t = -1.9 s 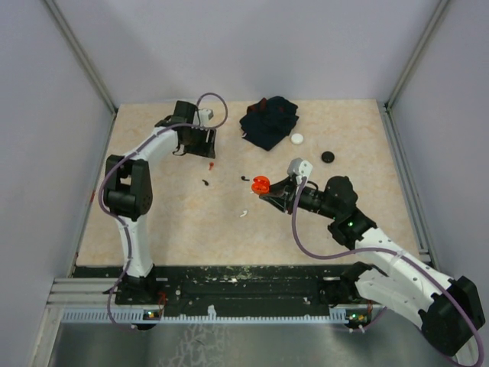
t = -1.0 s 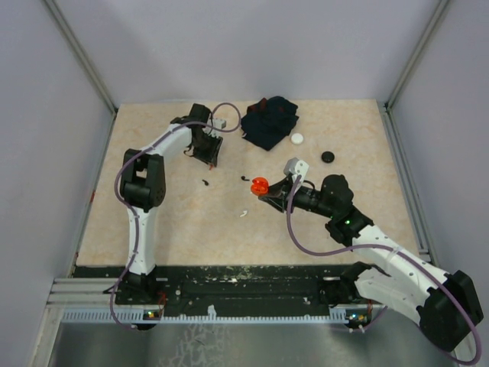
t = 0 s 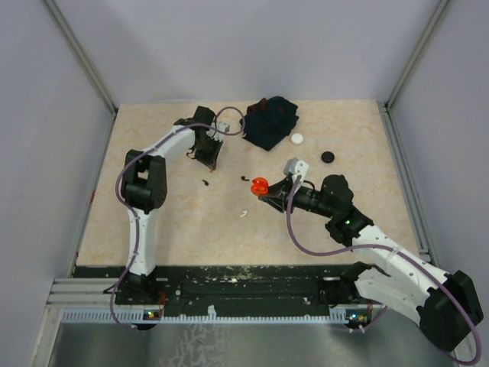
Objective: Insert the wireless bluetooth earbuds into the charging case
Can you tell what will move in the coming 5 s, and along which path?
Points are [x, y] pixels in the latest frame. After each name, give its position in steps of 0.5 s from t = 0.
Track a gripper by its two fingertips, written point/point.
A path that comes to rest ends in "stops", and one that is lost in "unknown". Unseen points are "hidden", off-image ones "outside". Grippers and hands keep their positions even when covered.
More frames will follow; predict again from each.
orange charging case: [259, 186] [260, 184] [254, 179] [254, 168] [254, 164] [254, 164] [254, 164] [254, 164] [254, 164] [252, 166] [249, 177]
orange earbud: [211, 167] [214, 158] hidden [238, 154] [246, 158] [250, 161] [252, 163] hidden hidden hidden hidden
robot's left gripper: [212, 168]/[214, 168] [215, 154]/[218, 154] [226, 151]/[228, 152] [238, 154]/[240, 155] [244, 157]/[247, 158] [249, 159]/[251, 160] [251, 161]/[253, 162] [253, 162]/[257, 166] [248, 161]/[257, 168] [238, 162]/[255, 172] [232, 155]/[244, 169]
robot's right gripper: [260, 194]/[262, 189] [260, 190]/[262, 186] [254, 186]/[257, 181] [253, 174]/[256, 170] [252, 171]/[255, 167] [251, 170]/[255, 166] [251, 170]/[254, 166] [251, 170]/[254, 166] [250, 171]/[254, 167] [250, 172]/[253, 168] [249, 183]/[251, 179]

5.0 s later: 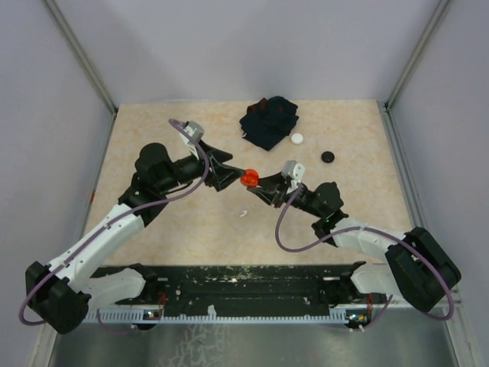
orange charging case: [249, 178] [247, 184] [247, 184] [252, 189] [280, 193] [306, 201] [314, 201] stops
robot's left gripper: [233, 157]/[245, 171] [247, 170]/[254, 182] [252, 179]/[255, 190] [247, 173]/[251, 187] [207, 163]/[227, 174] [185, 163]/[210, 173] [179, 164]/[204, 173] [177, 163]/[201, 171] [173, 163]/[198, 170] stops
robot's right gripper: [249, 184]/[251, 180] [245, 192]/[247, 187] [245, 191]/[246, 186] [247, 191]/[248, 187] [277, 195]/[281, 195] [304, 205]/[308, 206] [306, 202]/[317, 209] [320, 184]/[337, 191] [305, 149]/[322, 151] [294, 138]/[309, 137] [290, 139]/[304, 137]

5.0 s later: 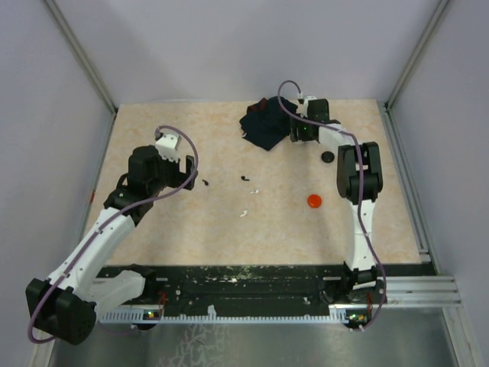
white charging case: [297, 138] [299, 145] hidden [258, 180] hidden hidden hidden [231, 182] [218, 167] [216, 159] [218, 160]
robot's left gripper: [171, 165]/[196, 171] [173, 165]/[197, 172] [189, 172]/[210, 178] [206, 171]/[223, 177] [219, 177]/[229, 181] [226, 181]/[231, 183] [229, 185]/[232, 186] [227, 181]/[229, 182] [215, 168]/[217, 169] [212, 158]/[213, 160] [214, 158]/[215, 160]
robot's right gripper: [290, 139]/[304, 137] [292, 146]/[303, 144] [276, 179]/[286, 174] [254, 181]/[260, 170] [234, 192]/[237, 177] [229, 196]/[230, 181] [227, 193]/[228, 178] [231, 194]/[236, 168] [234, 175]/[245, 158] [226, 171]/[231, 161] [223, 171]/[224, 162]

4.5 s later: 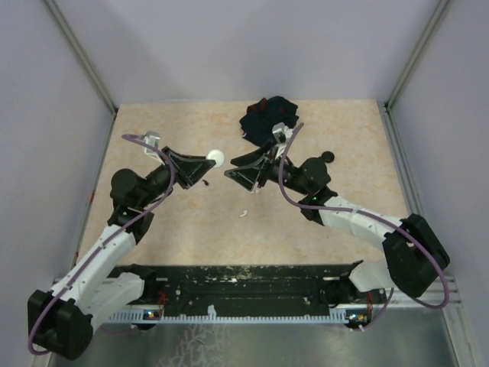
white charging case: [215, 158] [218, 160] [220, 161] [222, 166] [232, 173] [240, 186] [237, 192] [235, 192] [232, 189] [229, 184] [228, 182]
robot's left gripper: [212, 158]/[214, 159] [214, 158]/[215, 160] [217, 161]/[218, 162] [217, 162]/[220, 167] [220, 171]/[225, 183] [227, 181]/[228, 195] [232, 185]/[231, 199] [235, 194]/[234, 197] [233, 192]/[233, 196] [229, 183]/[229, 187] [229, 182]/[229, 185]
robot's right gripper: [225, 171]/[231, 160] [223, 171]/[224, 162] [222, 167]/[222, 161] [225, 169]/[224, 167] [233, 174]/[234, 171] [246, 185]/[247, 182] [240, 195]/[240, 192] [238, 194]/[238, 191] [245, 198]/[246, 186] [238, 193]/[238, 180] [234, 186]/[233, 176]

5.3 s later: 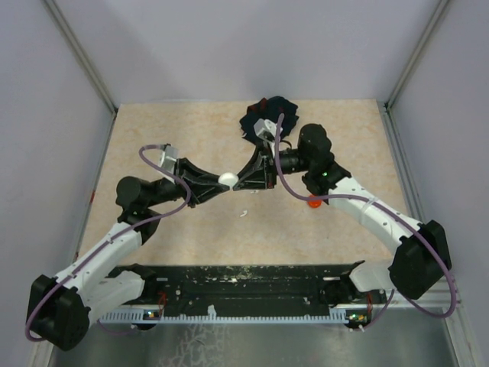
white charging case: [228, 181] [233, 182] [236, 191] [235, 190] [234, 190] [234, 192] [235, 195] [233, 192] [233, 189] [233, 190] [233, 193]
robot's left gripper: [229, 181]/[229, 185] [230, 182]/[231, 192] [232, 186]/[233, 195] [233, 191]/[233, 192] [233, 192]/[233, 192] [232, 193]/[232, 194] [231, 196]/[232, 198] [231, 192]/[232, 194] [231, 190]/[231, 192] [231, 192]/[232, 194] [231, 197]/[231, 199]
robot's right gripper: [232, 185]/[232, 183] [236, 181]/[236, 178] [241, 193]/[241, 190] [240, 193]/[239, 190] [234, 191]/[233, 181] [234, 185]/[235, 175] [236, 181]/[239, 171] [238, 186]/[241, 173] [232, 194]/[235, 180] [234, 192]/[238, 179] [237, 189]/[241, 177]

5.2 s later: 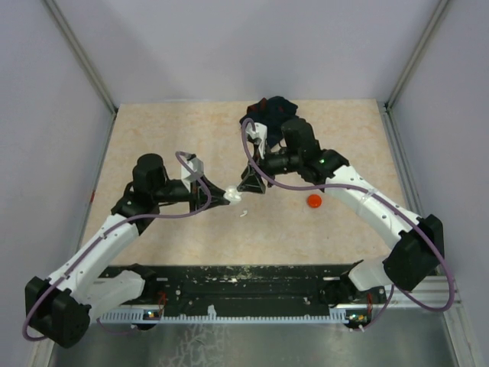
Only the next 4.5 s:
white charging case: [232, 195] [231, 194] [216, 181] [201, 172] [201, 172] [201, 172] [201, 172] [203, 173] [213, 175] [221, 176]
robot's left gripper: [229, 198]/[229, 200] [228, 197]/[228, 199] [213, 184]/[215, 186] [201, 176]/[203, 178] [200, 175]/[202, 177] [200, 175]/[202, 177] [199, 175]/[201, 177] [202, 176]/[204, 178] [212, 180]/[213, 183] [219, 180]/[220, 183]
robot's right gripper: [238, 188]/[241, 176] [237, 189]/[241, 177] [248, 194]/[256, 183] [246, 210]/[256, 204] [241, 212]/[249, 209] [241, 213]/[247, 210] [244, 213]/[248, 211] [250, 210]/[253, 209] [252, 175]/[255, 173] [242, 163]/[245, 160]

